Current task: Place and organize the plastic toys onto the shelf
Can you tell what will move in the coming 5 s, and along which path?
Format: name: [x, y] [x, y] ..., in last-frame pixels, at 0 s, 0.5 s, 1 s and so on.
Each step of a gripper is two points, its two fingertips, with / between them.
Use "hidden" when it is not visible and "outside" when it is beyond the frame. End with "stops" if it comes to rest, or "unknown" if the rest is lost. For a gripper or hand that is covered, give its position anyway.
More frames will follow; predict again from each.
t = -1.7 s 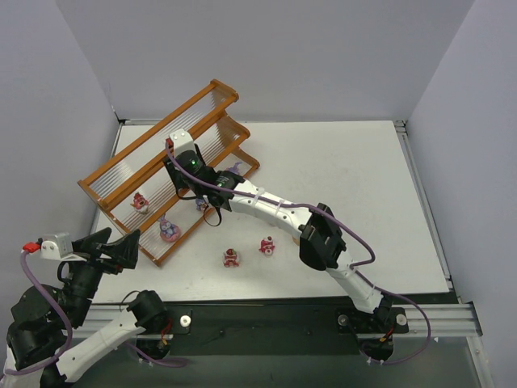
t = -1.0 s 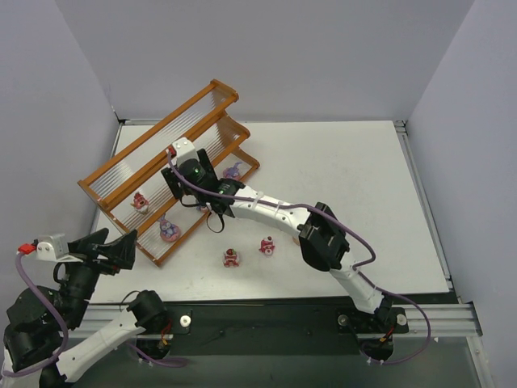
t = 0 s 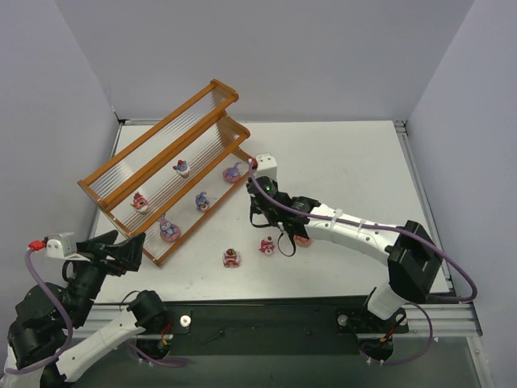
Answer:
pink ice-cream cone toy: hidden hidden hidden [293, 210] [293, 210] [293, 210] [293, 210] [293, 210] [292, 213] [252, 232] [236, 232]
robot's left gripper: [118, 229]/[145, 230] [129, 229]/[156, 231] stops
robot's right gripper: [254, 195]/[256, 195] [260, 212]/[260, 212] [262, 213]/[262, 213] [270, 218]/[270, 218] [280, 217]/[280, 217] [297, 203]/[314, 211] [300, 198]/[310, 213] [299, 204]/[306, 219] [302, 208]/[303, 211] [281, 183]/[281, 183] [256, 187]/[273, 188]

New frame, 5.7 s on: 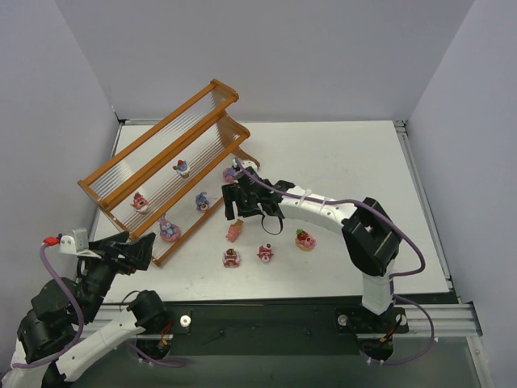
pink ice-cream cone toy: [234, 231] [234, 232] [235, 226] [236, 216] [236, 226] [233, 256] [230, 263] [230, 263] [223, 249] [211, 231] [205, 224]
robot's left gripper: [129, 230]/[155, 231] [131, 231]/[156, 231] [131, 231]/[156, 232] [146, 230]/[171, 234] [199, 233]/[214, 256] [215, 239]/[227, 257] [228, 245]/[235, 257] [230, 247]/[236, 257] [229, 242]/[235, 249] [205, 218]/[205, 214] [203, 219]/[198, 211]
robot's right gripper: [229, 213]/[247, 209] [230, 222]/[247, 222] [237, 221]/[238, 222] [237, 194]/[241, 196] [230, 211]/[232, 210] [223, 245]/[224, 243] [216, 250]/[217, 246] [216, 250]/[218, 244] [218, 224]/[231, 212] [250, 210]/[266, 191] [211, 236]/[226, 211]

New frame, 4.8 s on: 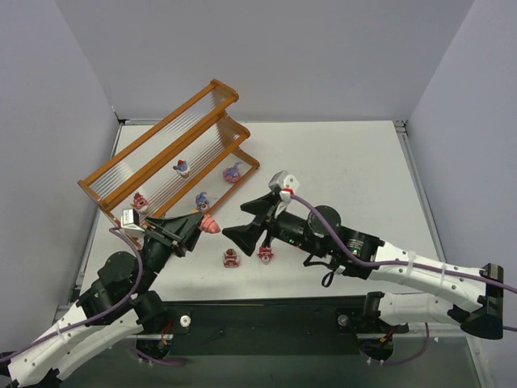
pink ice-cream cone toy: [207, 225] [203, 224] [200, 223] [199, 222] [201, 219] [205, 214] [214, 228] [223, 242] [229, 261] [232, 272] [232, 278]
robot's left gripper: [206, 219]/[203, 211] [202, 221]/[197, 212] [200, 222]/[196, 213] [199, 222]/[194, 213] [199, 222]/[195, 213] [196, 225]/[192, 211] [187, 227]/[200, 228] [202, 245]/[216, 266] [217, 257]/[223, 287] [223, 257]/[227, 289] [229, 256]/[232, 287]
robot's right gripper: [225, 228]/[240, 206] [204, 233]/[220, 209] [196, 228]/[210, 209] [200, 222]/[202, 219] [199, 224]/[204, 218] [208, 218]/[213, 213] [223, 221]/[228, 215] [229, 241]/[234, 235] [234, 261]/[238, 256] [237, 270]/[240, 265] [236, 275]/[239, 270]

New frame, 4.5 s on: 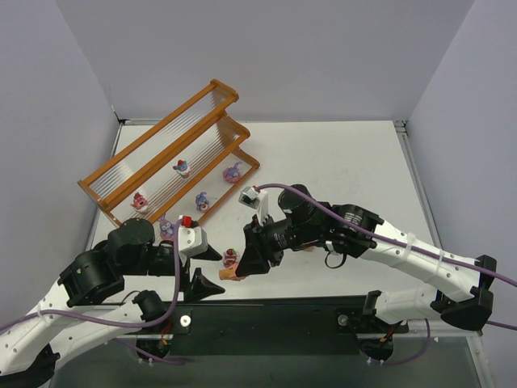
pink ice-cream cone toy: [232, 273] [232, 278] [232, 279] [231, 278] [228, 267] [219, 237] [201, 205] [192, 195] [191, 194] [192, 194] [199, 192]
robot's left gripper: [223, 257]/[227, 289] [229, 257]/[232, 287] [232, 265]/[233, 290] [233, 277]/[232, 288] [232, 273]/[233, 284] [220, 240]/[225, 250] [204, 208]/[212, 214] [196, 200]/[204, 205] [195, 200]/[204, 204] [196, 200]/[204, 205] [191, 201]/[208, 210]
robot's right gripper: [237, 270]/[240, 265] [236, 276]/[239, 271] [235, 277]/[237, 272] [234, 276]/[236, 271] [231, 273]/[237, 265] [238, 229]/[257, 215] [208, 202]/[232, 194] [197, 196]/[219, 187] [184, 200]/[209, 188] [185, 193]/[197, 188] [191, 190]/[199, 187]

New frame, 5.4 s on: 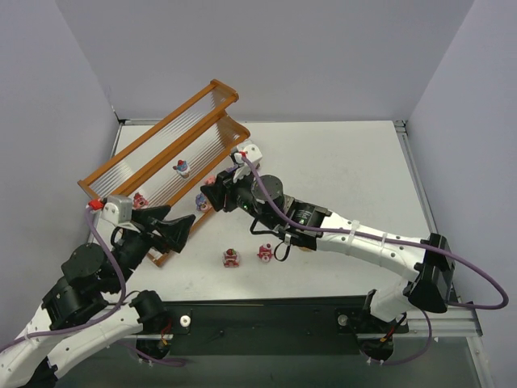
pink ice-cream cone toy: [211, 186] [220, 158] [228, 145] [221, 138] [218, 138] stops
robot's left gripper: [172, 205]/[196, 213] [153, 222]/[179, 224] [151, 231]/[176, 233] [151, 232]/[175, 234] [152, 232]/[176, 235] stops
robot's right gripper: [206, 184]/[214, 180] [216, 157]/[223, 152] [224, 144]/[232, 140] [216, 133]/[223, 130] [213, 137]/[220, 134] [213, 137]/[220, 133] [213, 135]/[220, 131] [213, 135]/[220, 131] [211, 137]/[224, 129] [212, 150]/[231, 138] [222, 161]/[244, 150]

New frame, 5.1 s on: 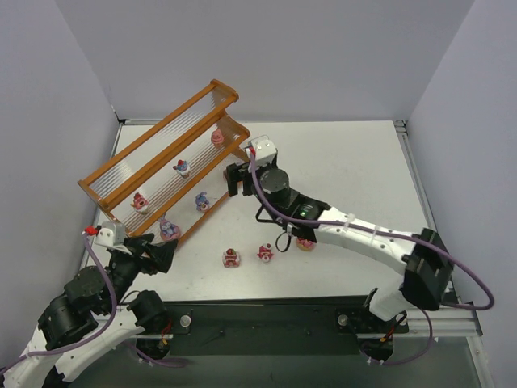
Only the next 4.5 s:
small pink bear toy: [265, 253] [265, 253] hidden hidden hidden hidden hidden hidden hidden [212, 171]
robot's left gripper: [154, 233]/[178, 237] [153, 233]/[177, 237] [154, 233]/[177, 237] [154, 233]/[177, 237] [153, 233]/[177, 237] [149, 233]/[173, 236] [149, 234]/[173, 237] [152, 234]/[176, 236] [156, 230]/[182, 234] [145, 211]/[171, 218]
robot's right gripper: [230, 170]/[252, 161] [258, 233]/[281, 229] [254, 245]/[277, 242] [254, 247]/[275, 245] [263, 246]/[273, 245] [238, 163]/[248, 161] [215, 117]/[224, 112] [202, 110]/[210, 104] [194, 155]/[201, 147] [201, 174]/[208, 164]

